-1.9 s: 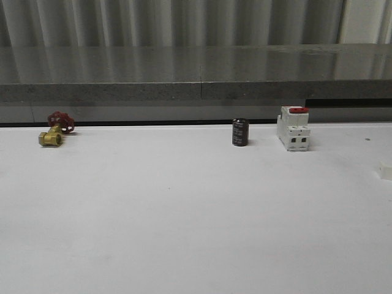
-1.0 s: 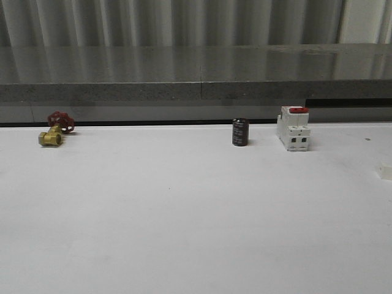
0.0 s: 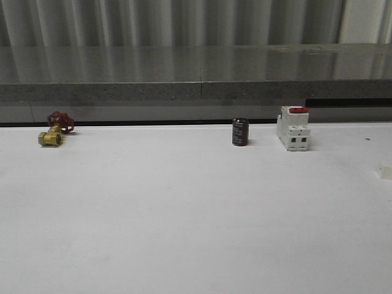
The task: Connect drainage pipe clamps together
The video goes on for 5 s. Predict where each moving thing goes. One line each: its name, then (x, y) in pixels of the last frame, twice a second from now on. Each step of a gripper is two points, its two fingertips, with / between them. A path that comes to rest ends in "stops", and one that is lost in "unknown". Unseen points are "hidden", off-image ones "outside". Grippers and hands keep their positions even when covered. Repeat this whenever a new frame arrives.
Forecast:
white half-ring pipe clamp: hidden hidden hidden hidden hidden (51, 140) (84, 155) (115, 177) (110, 186) stops
robot's left gripper: outside outside outside outside outside outside (78, 165)/(82, 165) (95, 173)/(99, 173) (87, 172)/(114, 165) (59, 87)/(60, 86) outside

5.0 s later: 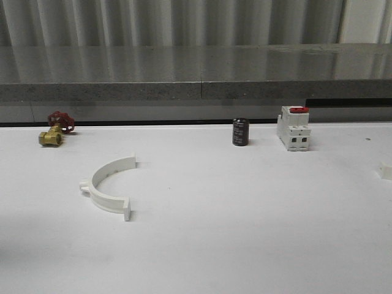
white half-ring pipe clamp: (386, 171) (386, 171) (386, 171) (386, 171) (386, 171) (386, 171) (389, 169) (386, 131) (323, 111) (241, 126) (178, 165)
robot's right gripper: outside outside outside outside outside outside outside outside (354, 102)/(371, 104) (260, 122)/(275, 123) (191, 160)/(205, 160)

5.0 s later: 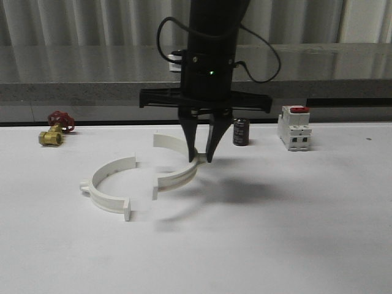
white half-ring pipe clamp: (178, 165) (165, 181) (161, 186) stops
robot's right gripper: (191, 160)/(205, 160) (179, 176)/(192, 177) (176, 181)/(189, 182) (164, 176)/(192, 179) (178, 133)/(190, 132) (282, 106)/(282, 106) outside outside outside outside outside

